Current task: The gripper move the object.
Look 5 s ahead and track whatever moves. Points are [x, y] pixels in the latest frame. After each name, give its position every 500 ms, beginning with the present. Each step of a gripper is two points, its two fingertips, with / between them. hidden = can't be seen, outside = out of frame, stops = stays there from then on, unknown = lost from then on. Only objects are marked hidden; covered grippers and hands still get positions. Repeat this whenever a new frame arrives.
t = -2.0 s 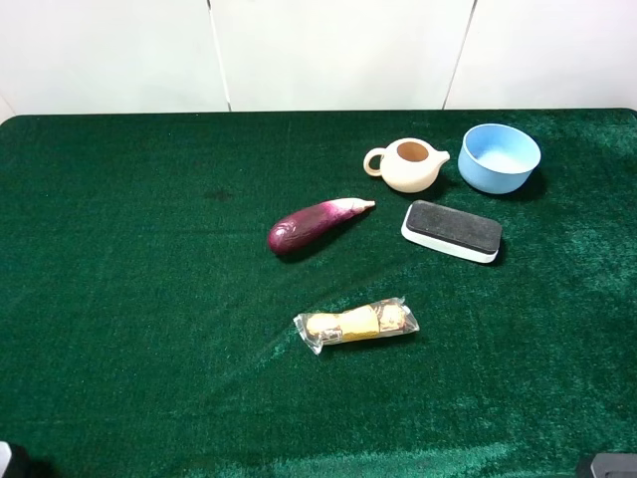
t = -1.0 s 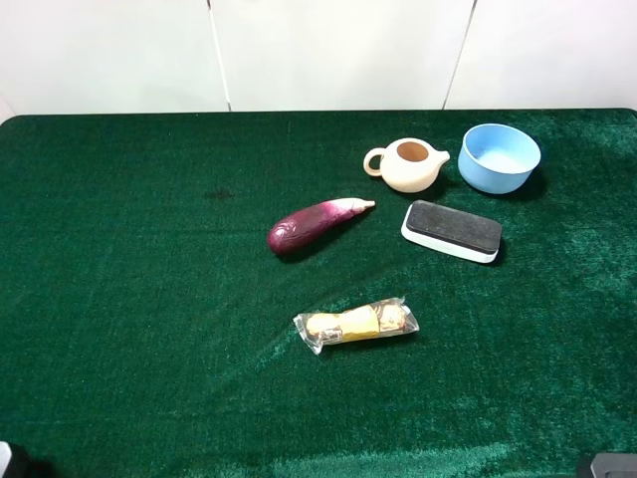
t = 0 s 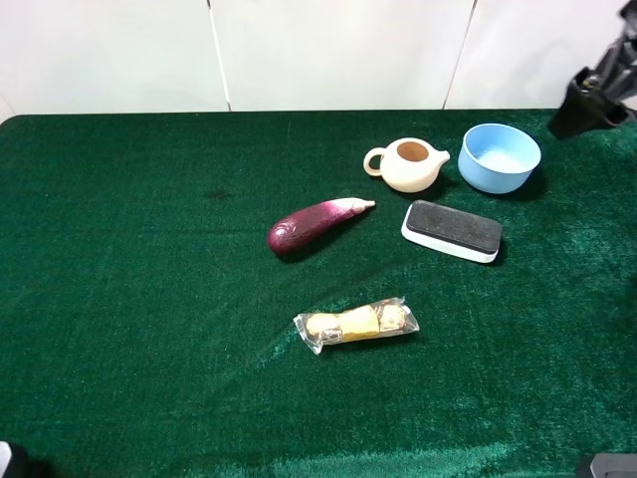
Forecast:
light blue bowl: [499, 158] [499, 158] [499, 158] [499, 158] [500, 158] [498, 146] [489, 120] [480, 103] [485, 130] [571, 228] [571, 293]
black robot gripper: [553, 132]/[562, 133] [509, 154]/[522, 148] [483, 182]/[498, 172] [470, 192]/[488, 179] [472, 190]/[484, 179] [469, 169]/[474, 165] [455, 138]/[460, 133] [441, 118]/[446, 113] [446, 153]/[452, 148] [529, 275]/[535, 267] [518, 337]/[524, 327]

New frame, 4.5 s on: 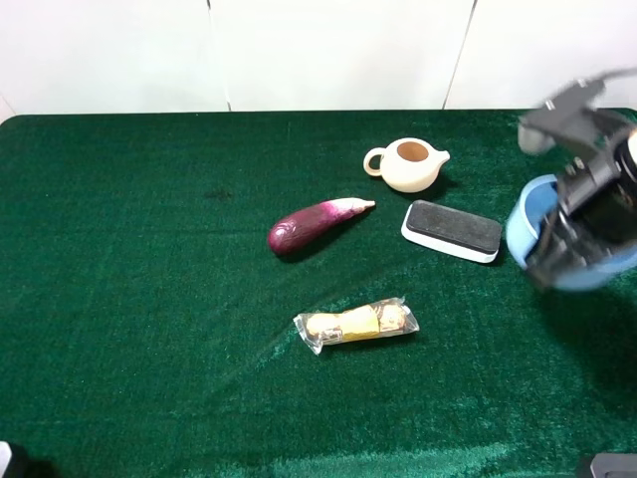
light blue bowl: [574, 232] [570, 295] [544, 311] [538, 311] stops
black robot gripper: [532, 280]/[538, 272] [517, 339]/[523, 329] [476, 333]/[484, 325] [466, 329]/[478, 322] [462, 326]/[476, 319] [456, 337]/[487, 308] outside outside outside outside outside

